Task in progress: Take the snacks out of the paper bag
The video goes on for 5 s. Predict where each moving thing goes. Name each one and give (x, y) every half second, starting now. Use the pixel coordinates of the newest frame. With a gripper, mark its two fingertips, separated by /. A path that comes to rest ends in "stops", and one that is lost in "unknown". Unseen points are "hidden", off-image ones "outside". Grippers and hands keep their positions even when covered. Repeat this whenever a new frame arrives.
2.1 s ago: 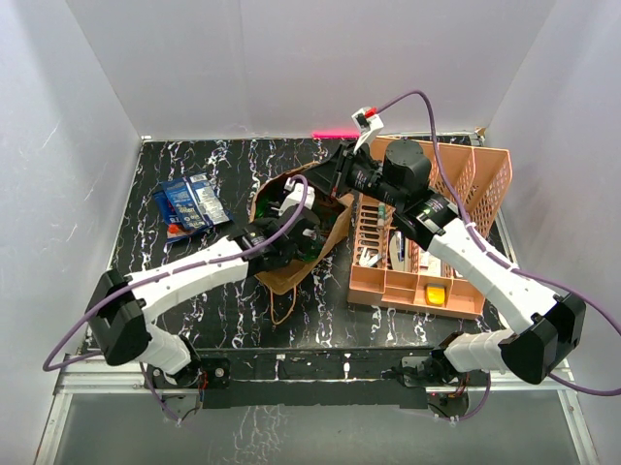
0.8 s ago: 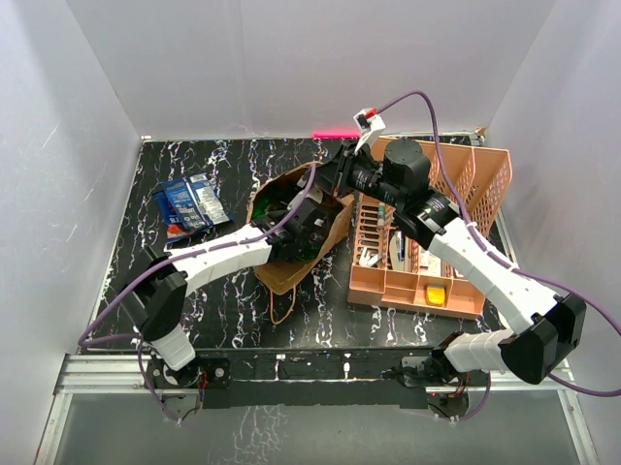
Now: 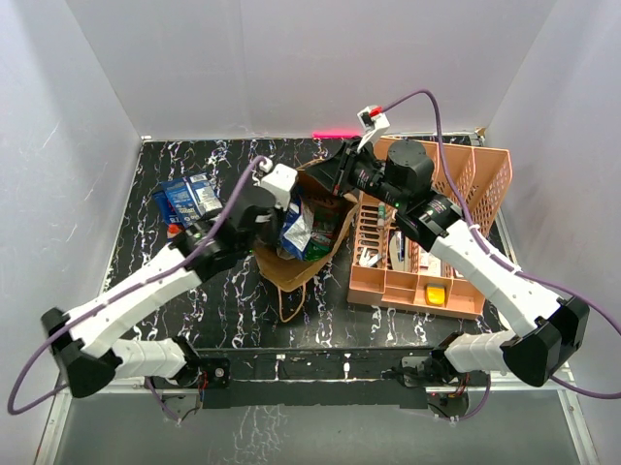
blue and white snack bag: (295, 228) (258, 187) (224, 160) (207, 172) (211, 196) (217, 205) stops
robot's left gripper: (282, 218)/(282, 218) (266, 196)/(266, 196) (208, 151)/(208, 151) (198, 169)/(198, 169) (208, 184)/(208, 184) (205, 216)/(217, 215) (193, 177)/(217, 170) (278, 194)/(292, 196) (307, 233)/(322, 238) (270, 212)/(291, 220) (256, 206)/(283, 214)

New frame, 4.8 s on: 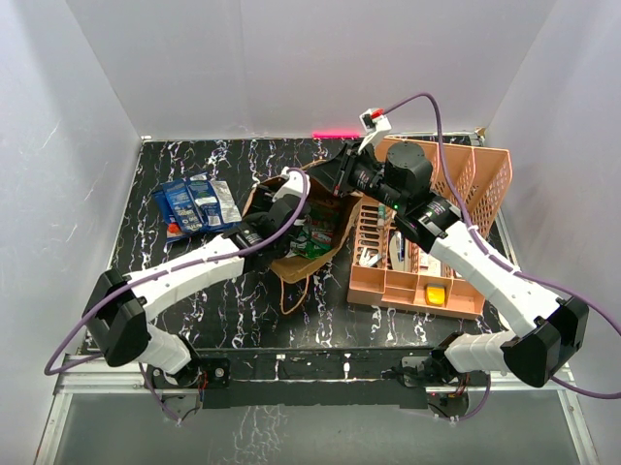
green Chuba chips bag: hidden hidden (271, 218) (275, 217) (277, 208) (253, 184) (215, 170) (208, 205) (217, 246) (224, 263) (219, 275)
robot's left gripper: (260, 208)/(284, 217) (254, 207)/(282, 217) (264, 216)/(267, 217) (271, 211)/(271, 211) (269, 188)/(269, 188) (231, 143)/(231, 143) (182, 140)/(182, 140) (148, 165)/(148, 165) (180, 228)/(180, 228) (187, 260)/(187, 259) (166, 255)/(192, 228)
robot's right gripper: (310, 168)/(310, 168) (309, 169)/(310, 169) (310, 171)/(311, 171) (310, 171)/(310, 171) (307, 171)/(307, 171) (308, 173)/(309, 173) (311, 172)/(311, 172) (322, 165)/(322, 165) (327, 164)/(328, 164) (325, 166)/(326, 166) (309, 176)/(310, 176)

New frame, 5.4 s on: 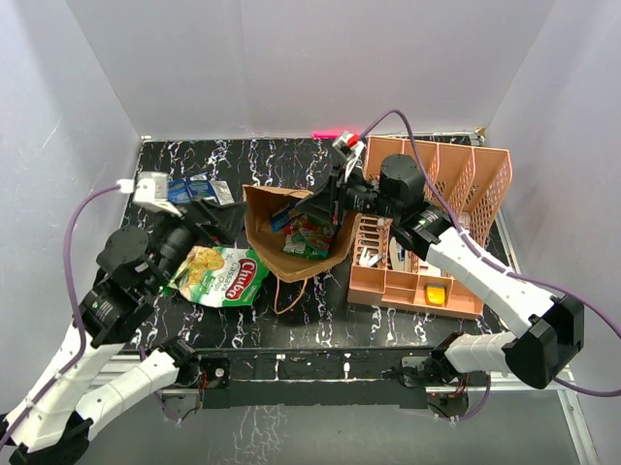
brown paper bag: (299, 231) (293, 242) (292, 244) (293, 253) (294, 254) (291, 253) (289, 252) (289, 252) (289, 252) (293, 254) (294, 255)
teal candy pouch: (313, 234) (308, 244) (307, 246) hidden hidden hidden (306, 250) hidden hidden hidden (310, 258)
robot's left gripper: (220, 201)/(249, 202) (266, 236)/(282, 254) (277, 281)/(286, 295) (283, 272)/(293, 279) (285, 274)/(300, 281) (288, 272)/(307, 280) (297, 274)/(306, 279) (284, 250)/(313, 258) (288, 245)/(314, 249) (300, 242)/(301, 242) (296, 246)/(304, 247)
robot's right gripper: (295, 206)/(295, 205) (277, 244)/(278, 244) (288, 243)/(288, 242) (272, 228)/(273, 227) (272, 232)/(272, 231) (280, 209)/(281, 209) (282, 207)/(282, 206) (282, 206)/(283, 205) (283, 205)/(283, 205) (286, 202)/(286, 202) (287, 200)/(288, 200)

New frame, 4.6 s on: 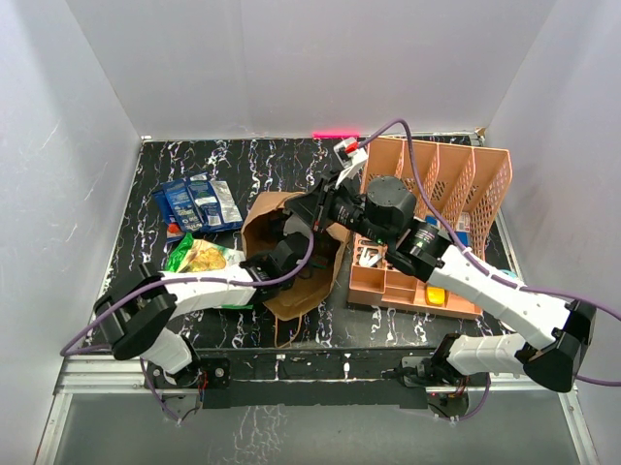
brown paper bag: (293, 254) (294, 255) (297, 255) (299, 253) (301, 248) (307, 241) (315, 237) (322, 233) (323, 236) (315, 205) (304, 199)
teal candy pouch: hidden (310, 258) hidden hidden (307, 249) (296, 235) (253, 226) (209, 216) (237, 270) (246, 285) (246, 285)
green and yellow candy pouch: hidden hidden hidden hidden hidden (316, 242) (321, 246) (325, 250) (323, 251) (321, 232) (310, 221)
small red snack packet: hidden hidden hidden hidden hidden hidden hidden (310, 239) (306, 239) (307, 218) (304, 206)
robot's left gripper: (302, 241)/(302, 241) (290, 247)/(307, 250) (287, 252)/(309, 255) (300, 253)/(300, 253) (295, 250)/(295, 250) (284, 241)/(284, 241) (246, 188)/(246, 188) (199, 221)/(199, 221) (236, 277)/(236, 277) (236, 296)/(254, 295) (231, 280)/(262, 275)
robot's right gripper: (286, 202)/(286, 201) (287, 200)/(288, 200) (287, 200)/(288, 200) (288, 200)/(288, 199) (292, 188)/(293, 188) (319, 161)/(320, 161) (344, 151)/(345, 151) (358, 149)/(359, 149) (339, 152)/(340, 152) (313, 99)/(314, 98) (293, 147)/(293, 146)

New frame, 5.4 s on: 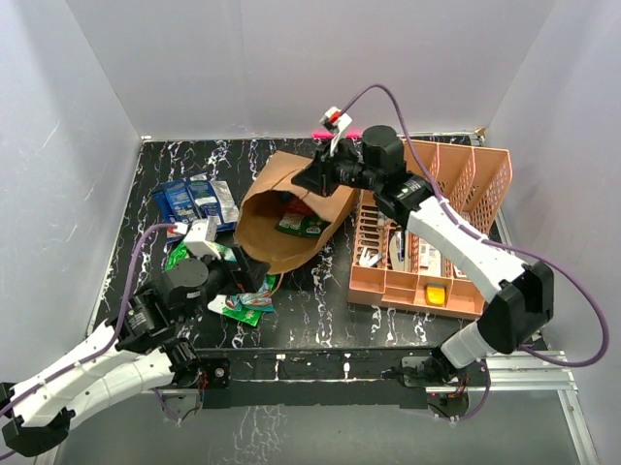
brown paper bag: (294, 212) (305, 219) (303, 218) (307, 220) stops
green and yellow candy pouch: (301, 223) (311, 225) (310, 225) (312, 228) hidden hidden hidden (269, 186) hidden hidden hidden
small red snack packet: (300, 207) (305, 205) (305, 205) (306, 207) (308, 203) (309, 205) (310, 210) (310, 214) stops
robot's left gripper: (242, 264)/(270, 264) (299, 254)/(307, 258) (308, 254)/(316, 265) (300, 236)/(303, 251) (310, 225)/(311, 231) (308, 216)/(308, 216) (292, 225)/(292, 225) (263, 206)/(263, 206) (211, 144)/(211, 144) (198, 205)/(198, 205) (202, 250)/(202, 250)
robot's right gripper: (292, 179)/(292, 179) (298, 169)/(298, 169) (299, 167)/(299, 167) (301, 165)/(301, 165) (301, 165)/(301, 165) (303, 162)/(304, 162) (308, 157)/(309, 157) (313, 152)/(313, 152) (318, 162)/(318, 162) stops

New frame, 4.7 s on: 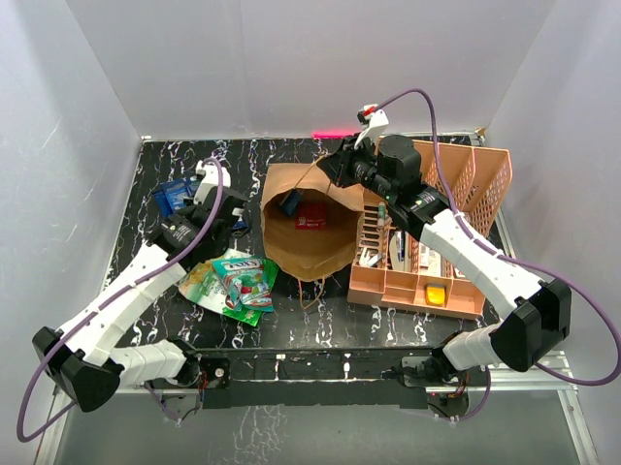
brown paper bag: (310, 221) (310, 221) (310, 221) (310, 221) (310, 222) (310, 222) (310, 222) (310, 222) (308, 221) (302, 218) (292, 213)
small blue snack packet: (289, 202) (289, 202) (289, 202) (289, 202) (289, 204) (289, 205) hidden hidden hidden hidden (305, 211)
robot's left gripper: (196, 225)/(196, 225) (211, 256)/(211, 256) (231, 265)/(233, 265) (227, 246)/(249, 246) (299, 250)/(313, 266) (309, 248)/(319, 260) (296, 223)/(305, 233) (293, 196)/(310, 208) (281, 192)/(285, 194) (291, 197)/(293, 198) (304, 218)/(306, 220)

